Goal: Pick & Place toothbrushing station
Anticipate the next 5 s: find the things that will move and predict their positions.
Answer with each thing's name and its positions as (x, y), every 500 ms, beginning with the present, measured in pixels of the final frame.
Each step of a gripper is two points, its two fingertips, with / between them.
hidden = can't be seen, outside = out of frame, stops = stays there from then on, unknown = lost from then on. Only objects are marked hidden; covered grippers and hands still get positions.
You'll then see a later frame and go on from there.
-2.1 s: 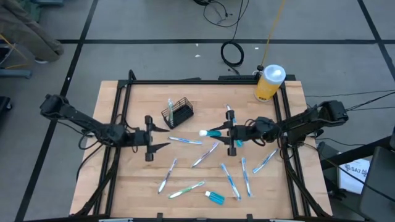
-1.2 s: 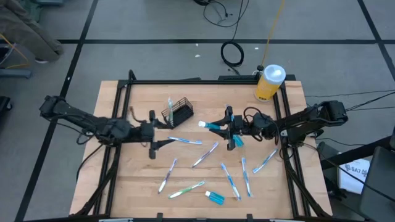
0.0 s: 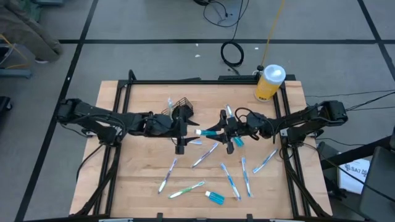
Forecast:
blue mouthwash bottle: (206, 133) (206, 133) (206, 133) (204, 133) (193, 128) (188, 116) hidden hidden hidden hidden hidden
robot's left gripper: (200, 125)/(200, 137) (201, 126)/(200, 138) (201, 129)/(201, 135) (199, 130)/(199, 135) (189, 128)/(189, 132) (184, 110)/(184, 115) (181, 103)/(181, 107) (175, 103)/(177, 106) (168, 104)/(170, 107) (170, 104)/(172, 107) (173, 103)/(175, 105)
robot's right gripper: (206, 135)/(205, 131) (206, 135)/(205, 131) (206, 135)/(205, 131) (206, 136)/(205, 130) (206, 136)/(205, 126) stops

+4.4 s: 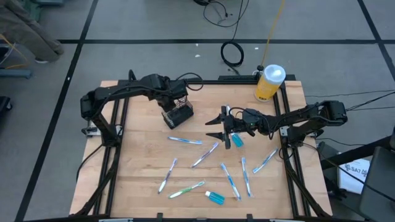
robot's left gripper: (167, 103)/(169, 106) (173, 103)/(175, 106) (174, 106)/(176, 108) (175, 107)/(177, 109) (175, 107)/(178, 110) (175, 107)/(178, 110) (176, 108)/(179, 111) (177, 111)/(180, 114) (178, 111)/(181, 115) (177, 110)/(180, 116) (173, 108)/(176, 114)

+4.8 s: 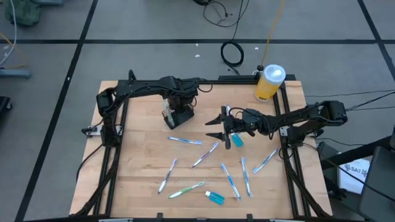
robot's left gripper: (175, 110)/(178, 116) (169, 102)/(172, 109) (158, 108)/(160, 116) (171, 136)/(171, 144) (175, 140)/(176, 148) (178, 142)/(178, 149) (178, 139)/(179, 146) stops
robot's right gripper: (206, 133)/(205, 124) (206, 133)/(205, 124) (206, 133)/(205, 124) (206, 133)/(205, 124) (206, 133)/(205, 124) (206, 133)/(205, 124) (206, 134)/(205, 125) (212, 124)/(214, 116) (220, 120)/(224, 114) (234, 127)/(239, 123) (234, 131)/(239, 126)

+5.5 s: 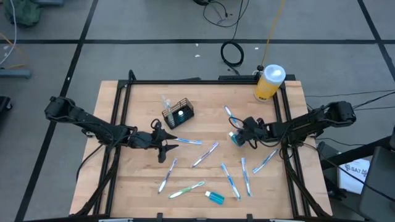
blue toothbrush: (233, 118) (231, 120) (221, 117) (202, 115) (188, 101) stops
robot's left gripper: (178, 138)/(179, 145) (178, 138)/(179, 145) (178, 140)/(178, 147) (170, 134)/(171, 142) stops
robot's right gripper: (240, 129)/(245, 126) (241, 128)/(243, 126) (231, 124)/(232, 123) (217, 118)/(218, 117) (204, 98)/(204, 96) (205, 89)/(204, 89) (197, 93)/(196, 93) (190, 92)/(186, 91) (189, 94)/(186, 92) (194, 93)/(194, 88) (206, 132)/(207, 126)

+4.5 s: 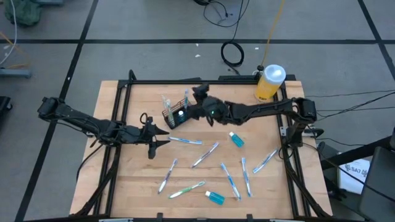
robot's right gripper: (194, 93)/(194, 88) (206, 132)/(207, 126) (213, 152)/(214, 146) (214, 146)/(215, 138) (214, 146)/(218, 139) (211, 142)/(217, 137) (212, 140)/(217, 136) (214, 134)/(216, 133) (213, 131)/(213, 130) (210, 131)/(215, 127) (211, 130)/(215, 127)

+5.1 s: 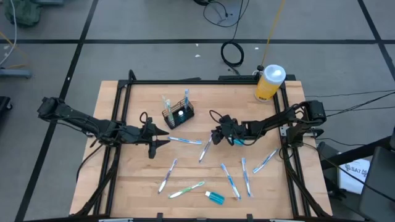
purple toothbrush: (206, 148) (206, 148) (210, 149) (217, 146) (206, 130) (195, 111) (186, 96) (184, 99) (187, 103) stops
robot's right gripper: (211, 130)/(215, 127) (211, 131)/(214, 129) (209, 132)/(212, 130) (205, 129)/(206, 129) (202, 111)/(203, 110) (190, 94)/(191, 93) (183, 83)/(183, 82) (181, 87)/(182, 86) (186, 91)/(187, 90) (185, 97)/(189, 94) (192, 103)/(199, 97)

